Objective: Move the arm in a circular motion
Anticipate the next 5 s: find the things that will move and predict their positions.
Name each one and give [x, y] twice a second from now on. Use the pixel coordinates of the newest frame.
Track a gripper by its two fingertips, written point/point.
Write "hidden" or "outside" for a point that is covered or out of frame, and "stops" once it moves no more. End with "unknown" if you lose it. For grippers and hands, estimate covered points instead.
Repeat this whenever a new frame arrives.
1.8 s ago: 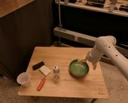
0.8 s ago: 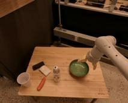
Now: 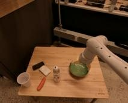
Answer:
robot's right gripper: [86, 68]/[71, 64] [78, 66]/[63, 63] [75, 66]/[59, 64] [74, 62]/[59, 59] [76, 58]/[61, 55] [81, 56]/[67, 51] [88, 57]/[73, 52] [90, 63]/[75, 57] [87, 66]/[71, 61] [77, 64]/[61, 61] [74, 58]/[58, 55]

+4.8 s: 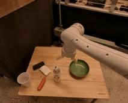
robot's right gripper: [74, 60]/[58, 58] [75, 56]/[60, 53] [81, 55]/[66, 51] [84, 54]/[70, 49] [91, 56]/[77, 49] [98, 59]/[84, 52] [104, 65]/[90, 55] [111, 74]/[95, 62] [116, 89]/[96, 75] [101, 88]/[82, 76] [88, 86]/[68, 76]

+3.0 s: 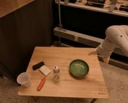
robot's right gripper: [104, 65]/[90, 55] [111, 74]/[95, 62] [116, 89]/[96, 75] [101, 88]/[82, 76] [88, 86]/[68, 76] [73, 81]/[53, 75] [68, 71]/[49, 66] [65, 66]/[46, 62] [65, 58]/[47, 54] [70, 54]/[54, 49] [80, 54]/[64, 47]

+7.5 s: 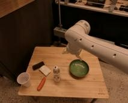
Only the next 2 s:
robot's right gripper: [80, 58]/[64, 52] [85, 56]/[70, 50] [98, 59]/[83, 51] [104, 65]/[89, 56] [107, 72]/[91, 61]

